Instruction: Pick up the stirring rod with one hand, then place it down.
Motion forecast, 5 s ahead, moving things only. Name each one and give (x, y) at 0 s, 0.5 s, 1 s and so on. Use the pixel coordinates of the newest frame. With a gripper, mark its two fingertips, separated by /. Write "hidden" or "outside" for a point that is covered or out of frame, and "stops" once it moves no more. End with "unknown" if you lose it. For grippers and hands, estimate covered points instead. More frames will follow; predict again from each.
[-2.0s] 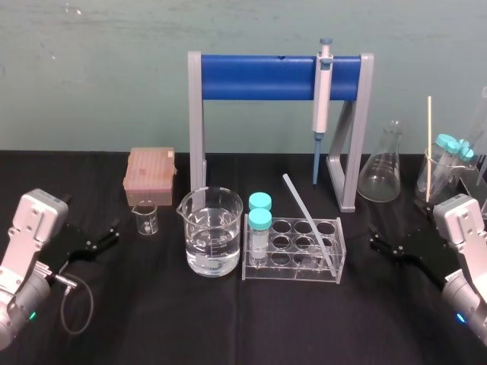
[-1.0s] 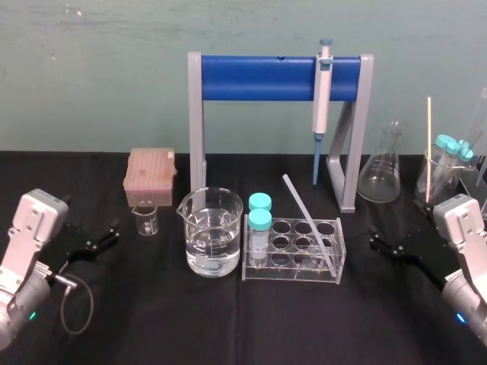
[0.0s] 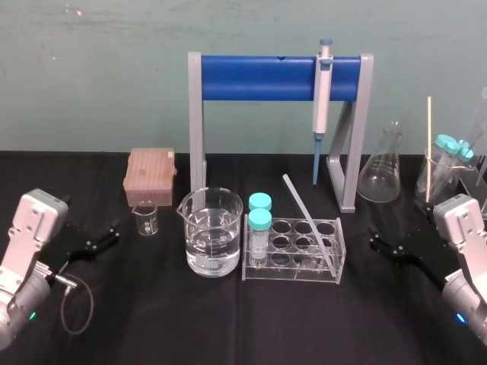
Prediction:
translucent white stirring rod: (310, 225) (310, 225) (310, 225) (310, 225) (310, 225) (310, 225) (310, 225) (310, 225) (312, 224) (314, 211) (327, 158)
robot's right gripper: (370, 228)/(411, 207) (370, 227)/(412, 206) (347, 204)/(387, 178) (303, 193)/(335, 163) (278, 213)/(305, 185) (276, 216)/(302, 189) (277, 214)/(300, 190) (284, 208)/(295, 196) (291, 204)/(293, 201) (293, 198)/(295, 196) (316, 112)/(319, 109)

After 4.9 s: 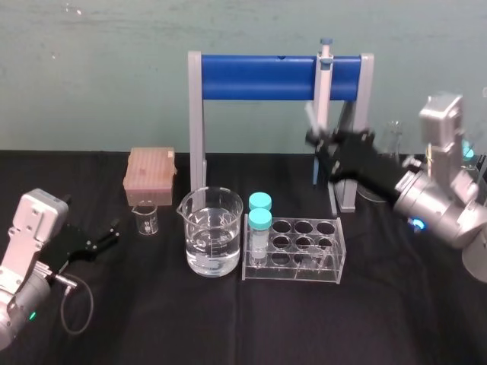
translucent white stirring rod: (324, 159) (336, 155) (345, 151) (345, 151) (345, 151) (345, 151) (345, 151) (345, 151) (342, 155) (338, 159) (333, 163)
robot's right gripper: (307, 134)/(310, 131) (337, 101)/(340, 98) (337, 128)/(340, 126) (336, 128)/(340, 126) (336, 128)/(339, 126) (336, 128)/(339, 125) (336, 128)/(339, 126) (336, 128)/(339, 126) (336, 128)/(339, 125) (336, 128)/(339, 126) (322, 140)/(325, 137)

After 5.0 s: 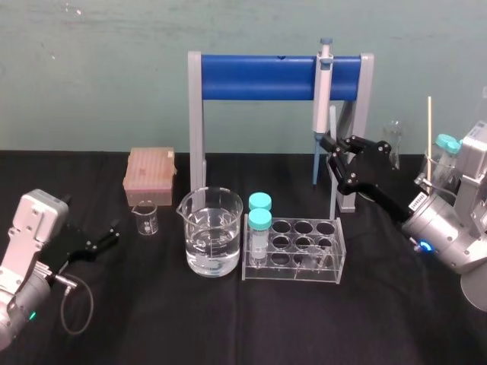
translucent white stirring rod: (333, 163) (329, 179) (326, 195) (323, 202) (320, 209) (317, 216) (315, 219) (313, 222) stops
robot's right gripper: (322, 140)/(325, 137) (314, 158)/(317, 155) (312, 172)/(314, 169) (305, 190)/(308, 187) (305, 193)/(307, 190) (303, 193)/(308, 188) (295, 198)/(311, 181) (290, 203)/(317, 177) (323, 145)/(357, 121) (364, 171)/(400, 155) (367, 198)/(404, 186)

